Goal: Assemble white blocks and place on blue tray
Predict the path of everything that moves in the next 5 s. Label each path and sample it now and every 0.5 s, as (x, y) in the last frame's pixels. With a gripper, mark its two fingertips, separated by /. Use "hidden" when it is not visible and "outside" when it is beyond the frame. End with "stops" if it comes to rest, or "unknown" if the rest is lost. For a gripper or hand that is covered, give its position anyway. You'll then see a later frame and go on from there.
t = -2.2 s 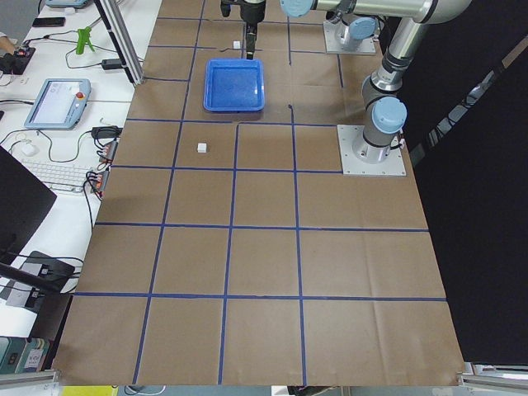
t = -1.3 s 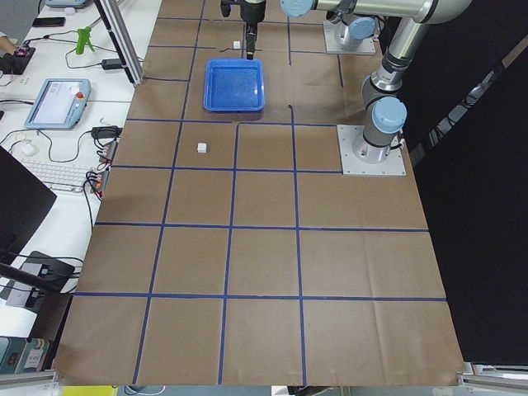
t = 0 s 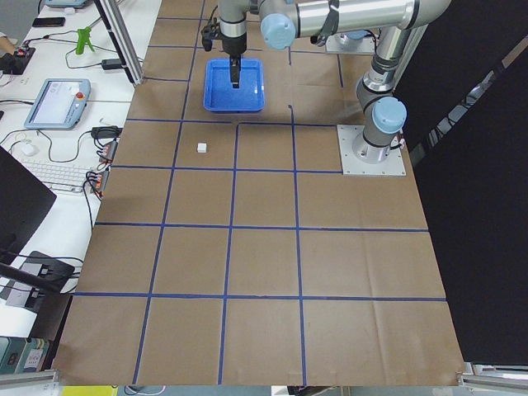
white block: (202, 148) (202, 148) (202, 148) (202, 148) (202, 148) (202, 148) (202, 146) (208, 125) (214, 104) (223, 95) (233, 94)
white block: hidden hidden hidden (237, 45) (237, 45) (237, 45) (237, 45) (234, 35) (231, 24) (232, 19) (237, 17)
robot's left gripper: (236, 88)/(237, 70) (211, 118)/(213, 101) (203, 136)/(206, 119) (204, 146)/(207, 130) (203, 151)/(206, 134) (202, 152)/(205, 136) (203, 148)/(204, 142) (202, 143)/(205, 137) (208, 113)/(214, 110) (221, 92)/(228, 91) (231, 95)/(238, 94)
robot's right gripper: outside (240, 8)/(222, 9) (239, 31)/(222, 30) (241, 41)/(225, 41) (245, 44)/(228, 45) (245, 45)/(230, 46) (243, 46)/(232, 46) (239, 44)/(232, 44) (234, 31)/(228, 31) (239, 21)/(232, 20) (243, 19)/(236, 18)

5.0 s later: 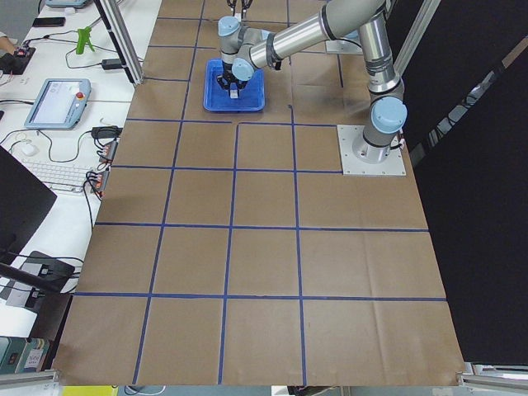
white block: (238, 17) (239, 15) (240, 13) hidden hidden hidden hidden (236, 72) (235, 77) (234, 82) (235, 83)
robot's left gripper: (231, 95)/(238, 95) (233, 89)/(240, 89) (232, 88)/(242, 89) (225, 78)/(242, 78) (232, 63)/(251, 61) (244, 59)/(261, 51) (243, 60)/(255, 48) (245, 61)/(250, 46) stops
robot's right gripper: (243, 19)/(236, 19) (243, 21)/(237, 20) (245, 23)/(238, 22) (246, 23)/(239, 23) (246, 29)/(239, 28) (245, 48)/(237, 47) (243, 65)/(236, 64) (240, 75)/(233, 75) (239, 81)/(232, 81) stops

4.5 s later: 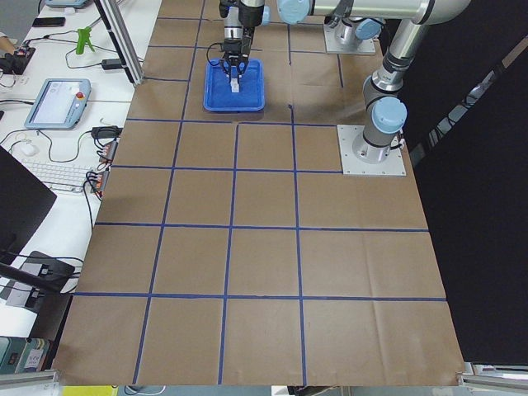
robot's right gripper: (239, 84)/(232, 83) (239, 84)/(232, 84) (240, 85)/(233, 85) (240, 85)/(233, 85) (241, 85)/(234, 85) (241, 85)/(234, 85) (241, 85)/(233, 85) (242, 85)/(232, 85) (243, 78)/(225, 76) (244, 56)/(227, 53) (248, 25)/(233, 20)

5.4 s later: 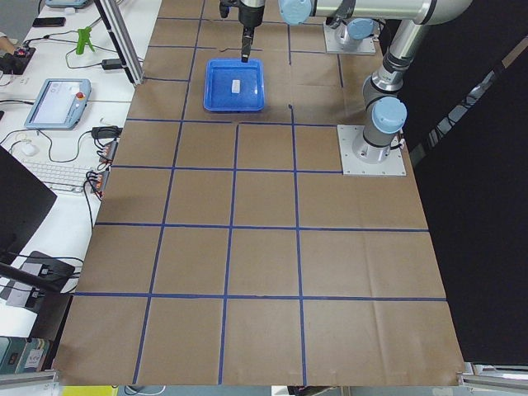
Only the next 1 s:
robot's right gripper: (249, 7)/outside outside outside

